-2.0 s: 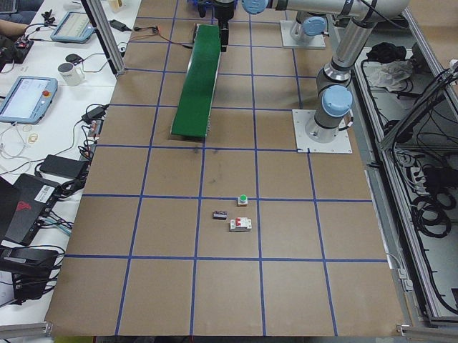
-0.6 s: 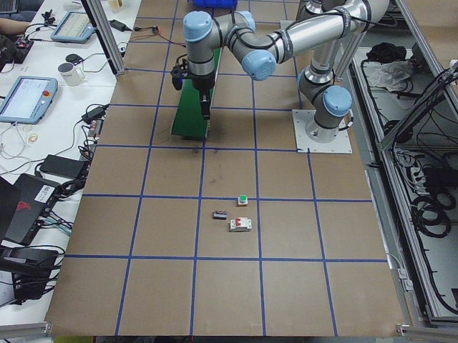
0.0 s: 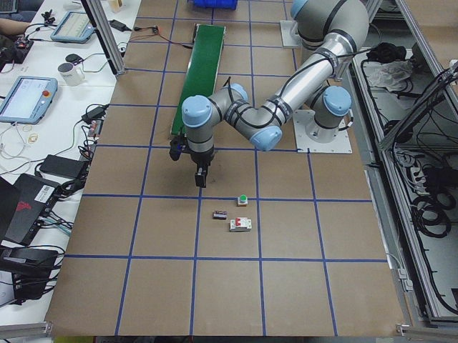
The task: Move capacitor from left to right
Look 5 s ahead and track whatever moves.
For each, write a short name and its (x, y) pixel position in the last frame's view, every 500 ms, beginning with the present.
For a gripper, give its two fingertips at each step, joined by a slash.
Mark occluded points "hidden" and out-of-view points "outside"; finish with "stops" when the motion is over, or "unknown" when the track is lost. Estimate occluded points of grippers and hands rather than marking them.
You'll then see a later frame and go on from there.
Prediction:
dark cylindrical capacitor: (220, 215) (220, 215) (220, 215) (220, 215) (220, 215) (220, 215) (221, 212) (207, 186) (191, 156) (191, 138) (191, 120)
robot's left gripper: (204, 186)/(208, 166) (215, 212)/(218, 191) (213, 222)/(216, 202) (215, 223)/(218, 202) (217, 223)/(219, 205) (218, 222)/(220, 207) (221, 216)/(222, 208) (215, 204)/(216, 197) (190, 159)/(191, 153) (187, 123)/(188, 117) (192, 114)/(192, 108)
robot's right gripper: outside outside outside outside outside outside outside outside outside (206, 9)/(206, 0) (201, 19)/(201, 15)

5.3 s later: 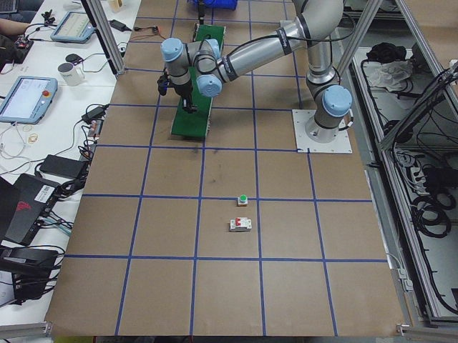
dark cylindrical capacitor: (190, 109) (187, 112) (187, 111) (188, 108) (190, 105) (191, 99) (193, 93) (194, 87) (195, 81) (197, 75) (198, 70)
robot's left gripper: (191, 113)/(192, 107) (186, 116)/(187, 111) (187, 117)/(188, 111) (188, 117)/(190, 110) (192, 109)/(193, 97) (207, 89)/(207, 75) (218, 64)/(217, 51) (220, 58)/(219, 45) (219, 60)/(219, 49) stops
robot's right gripper: (202, 25)/(201, 21) (203, 27)/(202, 23) (203, 27)/(202, 23) (203, 29)/(202, 25) (204, 32)/(203, 28) (204, 34)/(204, 30) stops

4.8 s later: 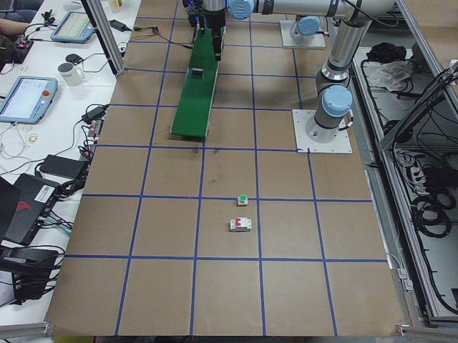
dark cylindrical capacitor: (198, 71) (198, 68) (199, 64) (200, 60) (201, 56) (202, 52) (203, 48) (204, 44) (204, 39) (205, 35) hidden

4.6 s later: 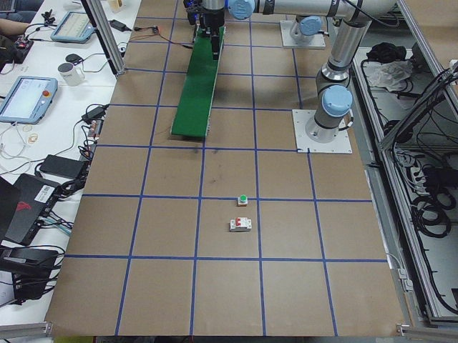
robot's right gripper: (205, 36)/(207, 32) (208, 35)/(208, 32) (204, 16)/(203, 13) outside outside outside outside outside outside outside outside

